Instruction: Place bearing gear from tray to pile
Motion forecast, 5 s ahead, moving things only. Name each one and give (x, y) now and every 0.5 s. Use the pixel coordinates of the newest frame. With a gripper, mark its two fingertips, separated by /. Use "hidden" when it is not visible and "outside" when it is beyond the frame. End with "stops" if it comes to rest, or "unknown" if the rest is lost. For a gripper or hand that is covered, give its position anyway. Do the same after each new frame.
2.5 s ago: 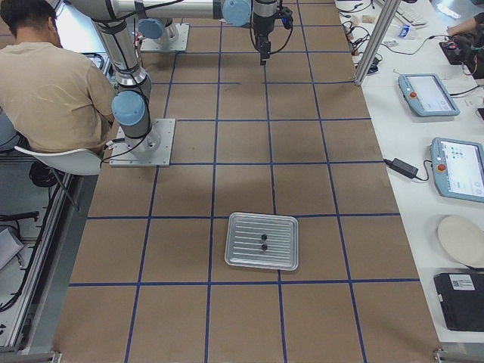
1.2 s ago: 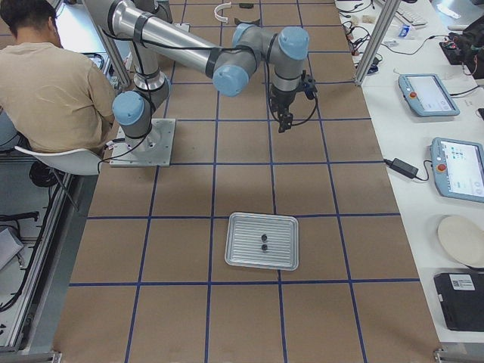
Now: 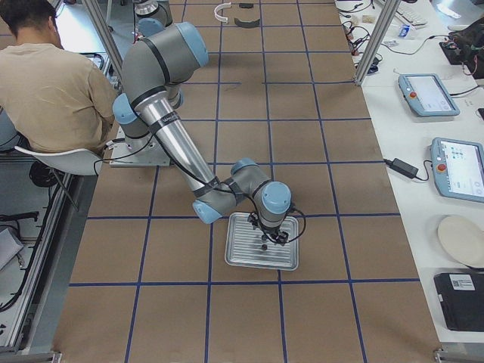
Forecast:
small black bearing gear: (264, 237) hidden hidden hidden hidden (296, 166) hidden hidden hidden hidden hidden
robot's right gripper: (257, 229)/(276, 243) (256, 232)/(276, 244) (258, 235)/(273, 244) (265, 239)/(271, 244) (279, 202)/(285, 208) (285, 139)/(288, 144) (271, 85)/(272, 90) (257, 72)/(258, 76) (253, 72)/(253, 76) (270, 66)/(272, 79) (284, 101)/(286, 118)

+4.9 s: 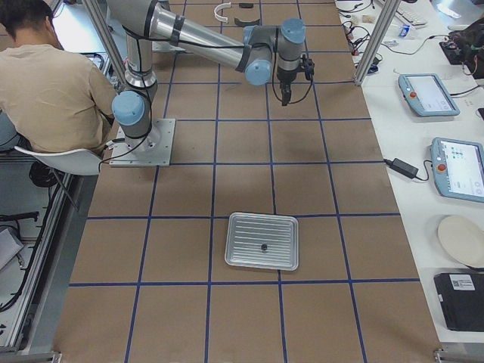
small black bearing gear: (264, 247) (264, 247) (264, 247) hidden hidden hidden hidden (271, 255) (277, 223) (286, 172) (275, 124)
robot's left gripper: outside outside (240, 19)/(241, 30) (247, 47)/(249, 58) (251, 65)/(252, 76) (253, 69)/(253, 80) (252, 72)/(252, 80) (252, 73)/(252, 76) (256, 45)/(255, 48) (251, 9)/(251, 12) outside
robot's right gripper: (283, 91)/(284, 107) (277, 154)/(280, 173) (262, 214)/(268, 235) (255, 236)/(262, 257) (259, 239)/(265, 258) (261, 241)/(266, 256) (263, 246)/(266, 255) (264, 248)/(266, 254) (273, 237)/(276, 243) (283, 176)/(285, 181) (270, 115)/(271, 119)

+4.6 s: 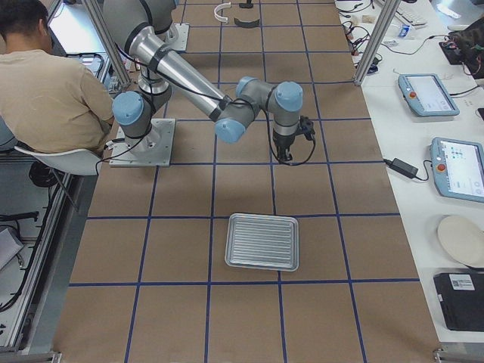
small black bearing gear: (289, 158) (269, 112) (253, 79) (244, 73) stops
robot's left gripper: outside/(249, 2) outside outside outside (245, 1)/(245, 3) (244, 5)/(244, 7) (245, 2)/(244, 8) (251, 3)/(251, 12) (252, 28)/(255, 38) (251, 52)/(254, 63) (248, 61)/(250, 72)
robot's right gripper: (281, 158)/(282, 163) (265, 102)/(266, 106) (251, 75)/(251, 78) (242, 72)/(243, 75) (258, 59)/(260, 70) (272, 46)/(274, 61) (260, 50)/(260, 65) (261, 59)/(260, 74) (256, 53)/(255, 68) (261, 49)/(258, 65) (265, 50)/(262, 64)

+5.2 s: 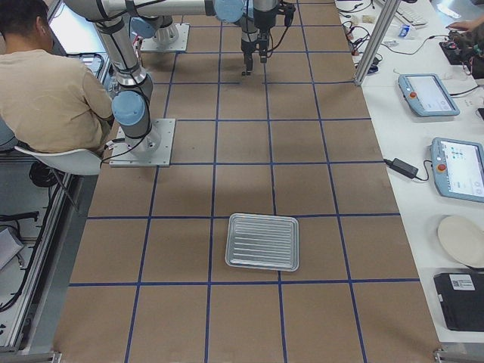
robot's left gripper: (247, 62)/(249, 73) (245, 65)/(246, 74) (244, 67)/(245, 75) (244, 70)/(245, 74) (249, 63)/(249, 67) (251, 42)/(251, 45) (251, 19)/(250, 22) (248, 11)/(247, 13) (247, 10)/(247, 12) (247, 2)/(246, 11) outside/(253, 7)

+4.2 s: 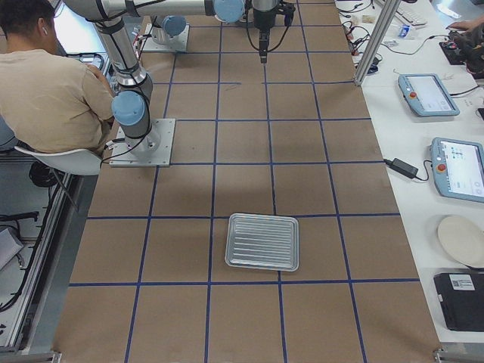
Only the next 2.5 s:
robot's left gripper: (247, 7)/(247, 12) (250, 1)/(249, 9) outside/(257, 4) outside outside outside

